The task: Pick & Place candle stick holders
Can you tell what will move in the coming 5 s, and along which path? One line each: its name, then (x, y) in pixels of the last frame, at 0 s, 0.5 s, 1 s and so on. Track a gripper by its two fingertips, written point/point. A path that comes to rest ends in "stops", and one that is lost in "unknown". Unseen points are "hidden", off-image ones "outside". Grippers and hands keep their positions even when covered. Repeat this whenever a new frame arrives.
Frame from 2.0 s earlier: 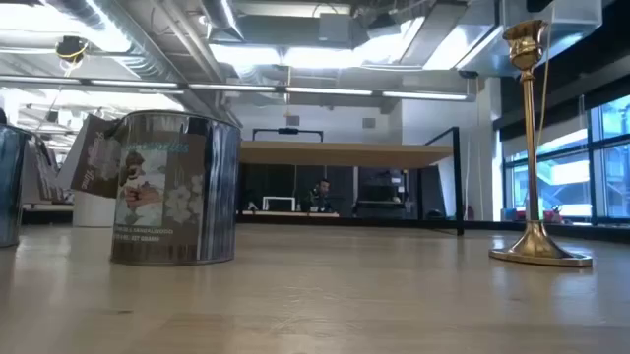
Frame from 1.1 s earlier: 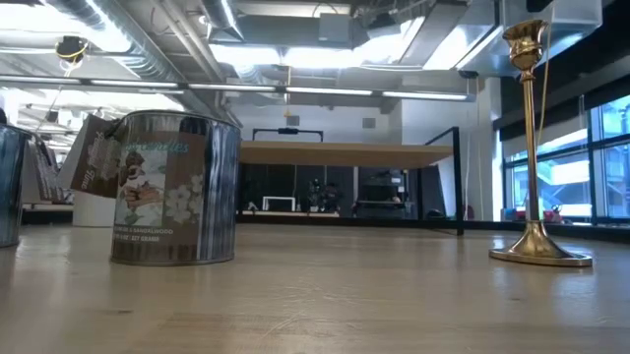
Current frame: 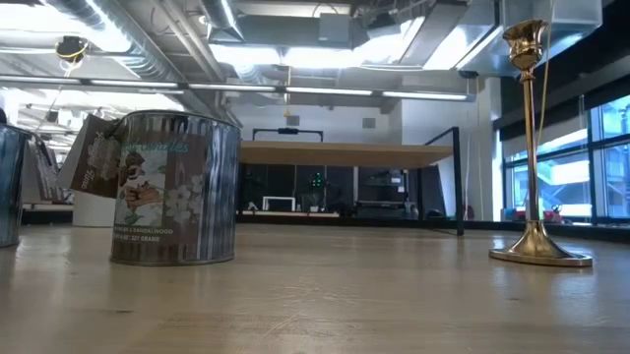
robot's left gripper: outside outside outside outside outside outside outside (232, 9)/(232, 9) outside (271, 11)/(271, 11) (299, 9)/(299, 8)
robot's right gripper: outside outside outside outside outside outside outside outside outside outside/(609, 26) (602, 4)/(614, 51)

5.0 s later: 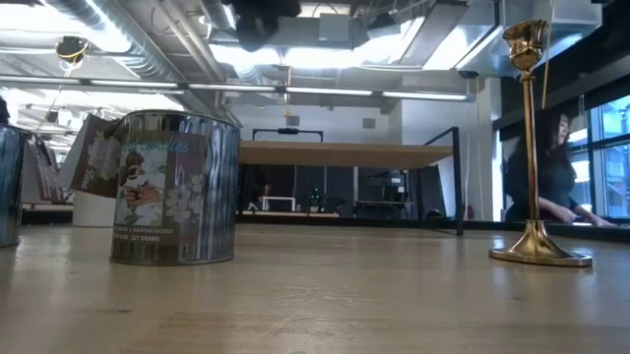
brass candlestick holder: (533, 152) (533, 152) (533, 152) (533, 152) (533, 152) (533, 152) (533, 152) (533, 152) (532, 152) (528, 152) (498, 133)
robot's left gripper: (299, 9)/(299, 8) (346, 20)/(346, 19) (363, 29)/(363, 28) (363, 30)/(363, 29) (363, 36)/(363, 35) (363, 37)/(363, 36) (362, 48)/(362, 47) stops
robot's right gripper: (602, 4)/(614, 51) (587, 22)/(600, 65) (546, 53)/(561, 85) (532, 60)/(546, 90) (517, 75)/(535, 107) (514, 99)/(532, 128) (507, 115)/(526, 141) (501, 141)/(523, 163) (502, 145)/(518, 159) (507, 150)/(512, 155) (499, 144)/(503, 149)

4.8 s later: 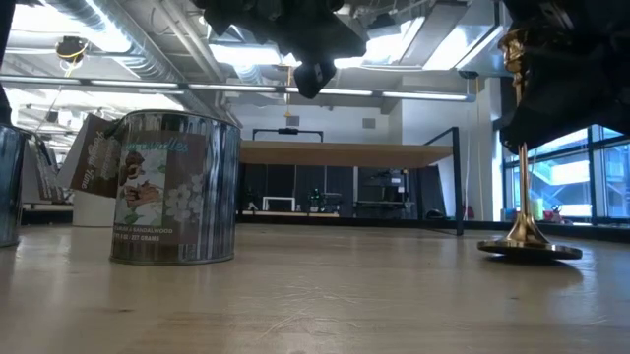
brass candlestick holder: (524, 150) (460, 106) (363, 37) (360, 21) (358, 12) (359, 14) (356, 15) (353, 11) (349, 16) (322, 42) (289, 73)
robot's left gripper: (362, 48)/(362, 48) (345, 30)/(345, 29) (308, 17)/(308, 17) outside (340, 9)/outside (362, 6)/outside (357, 19)/(361, 3) (359, 11)/(359, 9) (355, 15)/(356, 14) (316, 61)/(316, 60) (294, 81)/(294, 80)
robot's right gripper: (506, 150)/(511, 154) (440, 92)/(444, 97) (360, 7)/(363, 12) outside outside outside outside outside outside outside outside

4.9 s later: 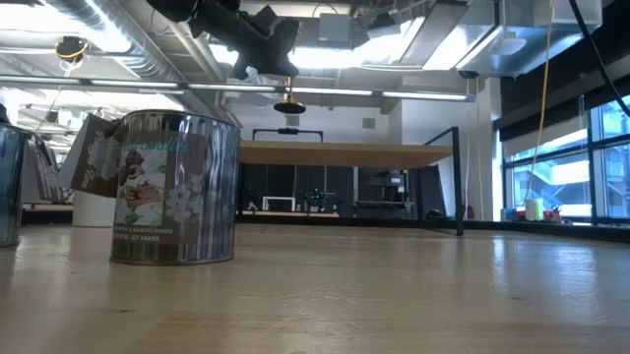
brass candlestick holder: (290, 71) (283, 84) (276, 97) (270, 108) stops
robot's left gripper: (297, 75)/(298, 75) (276, 96)/(277, 96) (281, 110)/(281, 110) (277, 116)/(277, 116) (275, 121)/(276, 121) (272, 121)/(278, 119) (256, 108)/(264, 104) (247, 22)/outside outside outside outside

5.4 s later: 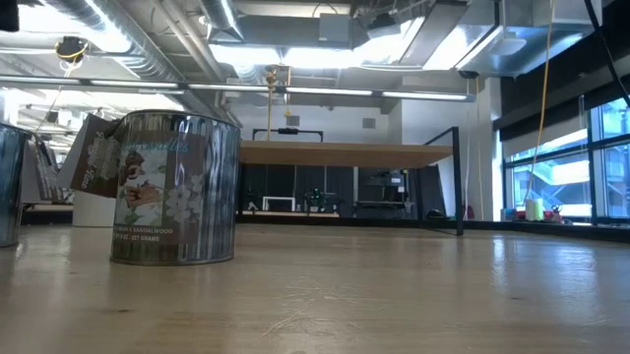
silver tin candle with tag: (2, 185) (2, 185) (2, 185) (2, 185) (2, 185) (2, 186) (21, 189) (89, 187) hidden hidden (228, 192)
robot's left gripper: outside outside outside outside outside outside outside (86, 204)/(103, 205) (154, 210)/(173, 205) (180, 207)/(197, 202) (210, 216)/(230, 209)

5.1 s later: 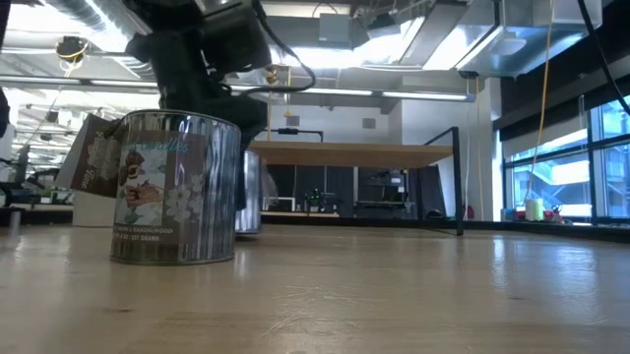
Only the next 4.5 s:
silver tin candle with tag: (228, 192) (229, 192) (233, 184) (240, 175) (241, 176) (239, 184) (235, 194) stops
robot's left gripper: (215, 219)/(236, 211) (217, 210)/(239, 199) (216, 209)/(239, 195) (235, 181)/(257, 163) (234, 184)/(255, 172) (231, 185)/(249, 175) (228, 192)/(247, 183) (222, 196)/(243, 189) (243, 183)/(266, 173) (278, 117)/(298, 94)

